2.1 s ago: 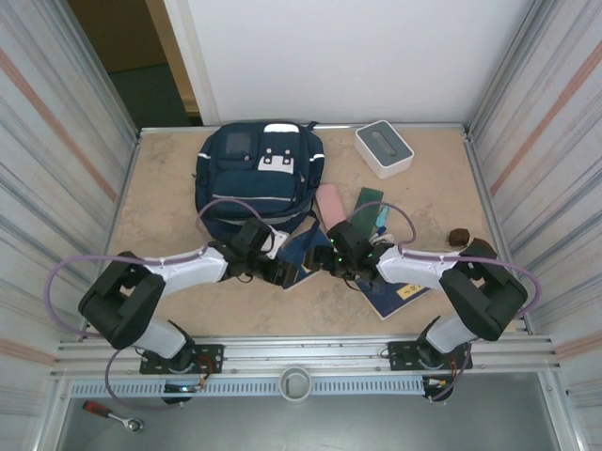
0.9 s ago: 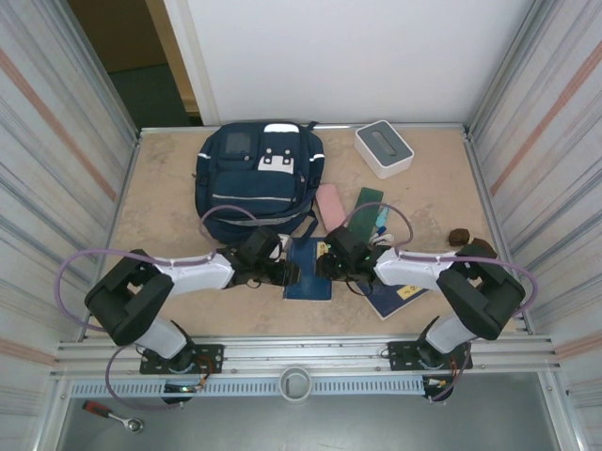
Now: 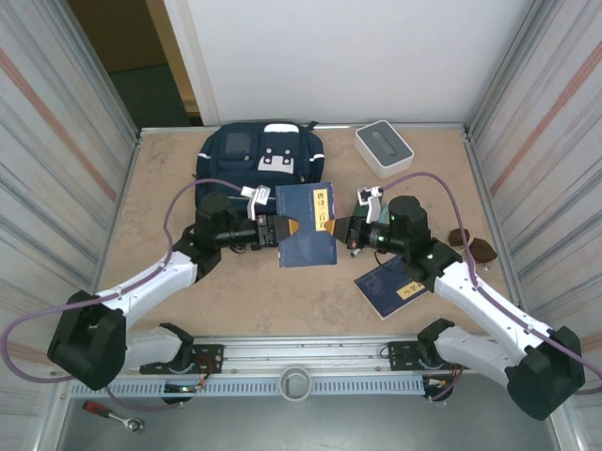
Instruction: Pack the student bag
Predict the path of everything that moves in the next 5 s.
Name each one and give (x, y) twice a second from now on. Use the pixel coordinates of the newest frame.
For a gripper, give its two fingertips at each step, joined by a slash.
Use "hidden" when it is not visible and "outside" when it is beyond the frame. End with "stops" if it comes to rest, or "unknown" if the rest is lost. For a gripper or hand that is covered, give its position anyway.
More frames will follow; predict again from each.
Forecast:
blue book with yellow label: (306, 225) (305, 225) (351, 210) (353, 223) (354, 229) (351, 234) (307, 219) (275, 196) (256, 178) (259, 178) (266, 180)
robot's left gripper: (295, 227)/(298, 227) (295, 226)/(296, 227) (242, 194)/(263, 201) (262, 217)/(271, 238) (258, 207)/(267, 224) (270, 212)/(270, 212) (267, 166)/(267, 166) (264, 158)/(264, 159) (265, 156)/(266, 156) (261, 153)/(261, 153) (257, 168)/(257, 168)
robot's right gripper: (329, 224)/(329, 224) (310, 221)/(316, 220) (357, 206)/(359, 207) (360, 216)/(362, 217) (360, 226)/(362, 227) (357, 230)/(358, 230) (315, 219)/(316, 221) (281, 189)/(282, 191) (271, 164)/(275, 170) (270, 171)/(280, 183) (311, 190)/(326, 197)

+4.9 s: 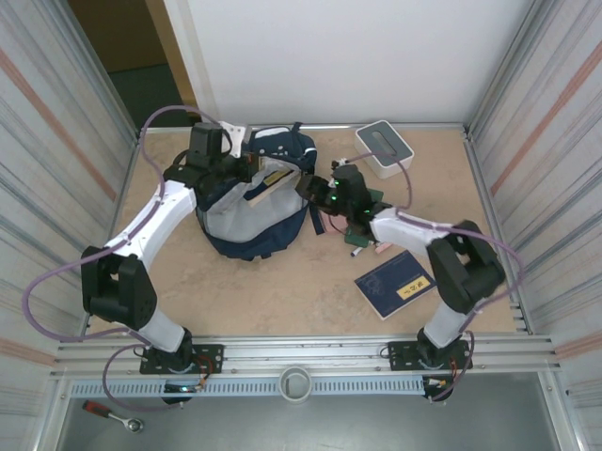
dark navy book with yellow label: (395, 285) (395, 285) (395, 285) (395, 285) (395, 285) (370, 288) (334, 287) (302, 281) (300, 279) stops
robot's left gripper: (257, 161)/(257, 161) (262, 214)/(271, 218) (268, 204)/(283, 216) (273, 210)/(275, 212) (271, 212)/(281, 225) (262, 217)/(279, 226) (239, 221)/(258, 223) (254, 247)/(273, 250) (271, 272)/(286, 275) (281, 281)/(292, 283) (269, 276)/(284, 278)
robot's right gripper: (298, 184)/(311, 193) (348, 209)/(367, 215) (350, 214)/(370, 220) (359, 217)/(379, 225) (386, 235)/(408, 248) (360, 270)/(383, 278) (304, 271)/(326, 275) (301, 268)/(325, 270) (310, 280)/(332, 286) (312, 264)/(328, 270) (308, 275)/(327, 279)

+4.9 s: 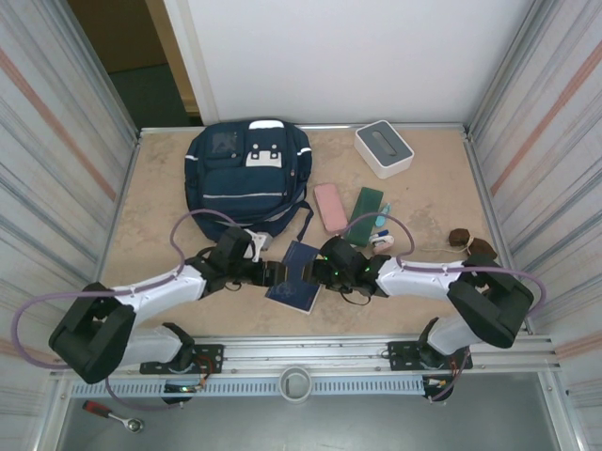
dark navy book with yellow label: (298, 277) (298, 275) (298, 262) (298, 237) (298, 216) (323, 201) (353, 201) (359, 208) (358, 211) (346, 211) (291, 200)
robot's left gripper: (270, 271)/(285, 274) (274, 277)/(284, 279) (263, 258)/(279, 257) (281, 236)/(285, 234) (283, 213)/(284, 213) (279, 202)/(284, 201) (232, 190)/(254, 203) (254, 202)/(264, 223) (259, 211)/(263, 221) (265, 189)/(265, 190) (256, 153)/(257, 154)
robot's right gripper: (308, 274)/(328, 279) (313, 274)/(316, 275) (324, 255)/(325, 255) (317, 230)/(317, 230) (319, 214)/(333, 217) (314, 202)/(314, 202) (367, 198)/(369, 199) (365, 206)/(367, 207) (366, 212)/(368, 213) (356, 210)/(358, 212) (293, 192)/(294, 193)

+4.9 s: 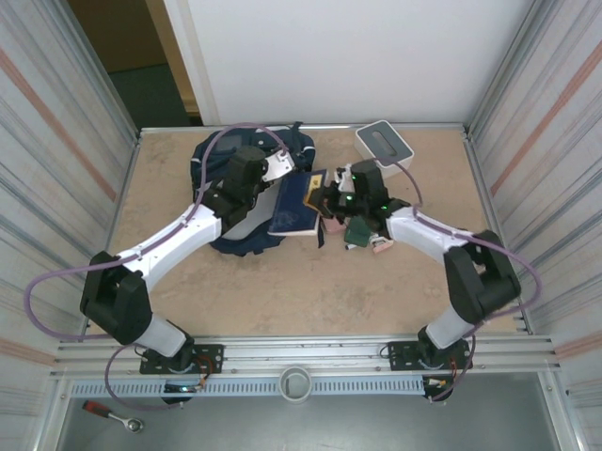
navy backpack: (251, 187) (252, 186) (252, 186) (254, 188) (251, 187) (248, 186) (248, 186) (250, 186) (259, 185) (267, 184) (267, 183)
dark navy book with yellow label: (298, 203) (264, 186) (257, 181) (266, 177) hidden hidden hidden hidden hidden hidden hidden
pink pencil case: (331, 208) (331, 208) (331, 208) (331, 208) (331, 208) (331, 208) (331, 208) (335, 207) (347, 204) (360, 201) (365, 200)
dark green case: (364, 217) (364, 217) (364, 217) (364, 217) (364, 217) (364, 217) (364, 217) (366, 217) (376, 216) (386, 215) (389, 215)
light blue correction tape: hidden hidden hidden hidden hidden (383, 216) (383, 216) (385, 216) (394, 217) (403, 218) hidden
small pink and white stapler: (383, 243) (383, 243) (383, 243) (383, 243) (383, 243) (383, 243) (383, 243) (384, 244) (390, 246) (396, 247) hidden
robot's left gripper: (257, 155)/(257, 156) (257, 152)/(257, 153) (253, 154)/(254, 154) (256, 168)/(257, 169) (256, 196)/(257, 196) (280, 178)/(292, 179) (210, 186)/(232, 181) (206, 207)/(222, 196) (262, 219)/(277, 214) (234, 212)/(252, 208) (216, 225)/(230, 214)
robot's right gripper: (305, 200)/(306, 202) (270, 179)/(271, 181) (267, 169)/(278, 180) (292, 188)/(307, 195) (278, 174)/(282, 176) (319, 171)/(331, 175) (294, 208)/(306, 210) (311, 204)/(323, 208) (341, 181)/(356, 185) (320, 208)/(335, 209) (293, 225)/(308, 225)

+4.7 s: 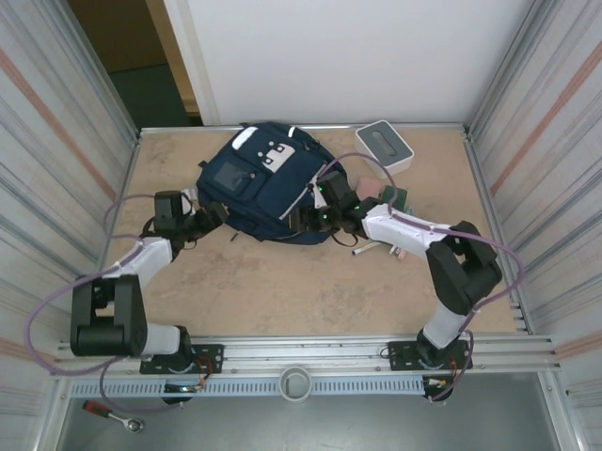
navy backpack: (271, 184) (265, 183) (259, 181) (255, 181) (255, 183) (255, 183) (255, 183) (255, 183) (257, 186) (256, 188) (253, 190)
robot's left gripper: (210, 223)/(225, 213) (219, 222)/(231, 213) (227, 218)/(228, 218) (233, 226)/(234, 226) (234, 227)/(234, 227) (235, 227)/(235, 227) (235, 227)/(235, 227) (235, 227)/(235, 227) (234, 229)/(234, 229) (217, 228)/(217, 228) (202, 225)/(212, 215)
robot's right gripper: (294, 221)/(309, 220) (296, 223)/(312, 222) (299, 206)/(315, 202) (285, 180)/(301, 177) (272, 230)/(290, 221) (251, 249)/(266, 240) (253, 239)/(266, 233) (258, 232)/(260, 231) (272, 238)/(272, 238) (304, 235)/(305, 235) (293, 236)/(293, 236)

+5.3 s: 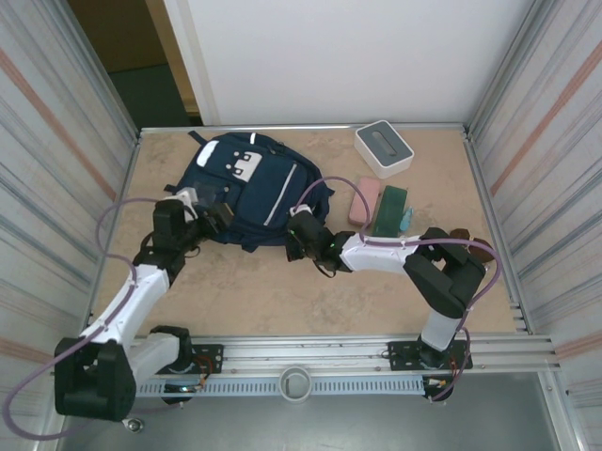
navy backpack: (251, 191) (248, 191) (246, 191) (244, 191) (242, 192) (239, 193) (240, 195) stops
robot's left gripper: (211, 219)/(228, 211) (245, 246)/(263, 237) (243, 259)/(258, 245) (249, 249)/(263, 233) (250, 242)/(253, 238) (235, 240)/(240, 236) (254, 219)/(272, 229) (288, 223)/(295, 242) (291, 234)/(292, 238) (278, 231)/(278, 232) (270, 231)/(274, 239)
robot's right gripper: (292, 239)/(292, 239) (285, 242)/(286, 242) (280, 242)/(281, 242) (273, 246)/(273, 246) (274, 248)/(275, 248) (302, 242)/(302, 242) (301, 238)/(301, 238) (306, 236)/(306, 236) (306, 234)/(307, 234) (312, 227)/(312, 227) (312, 223)/(313, 222)

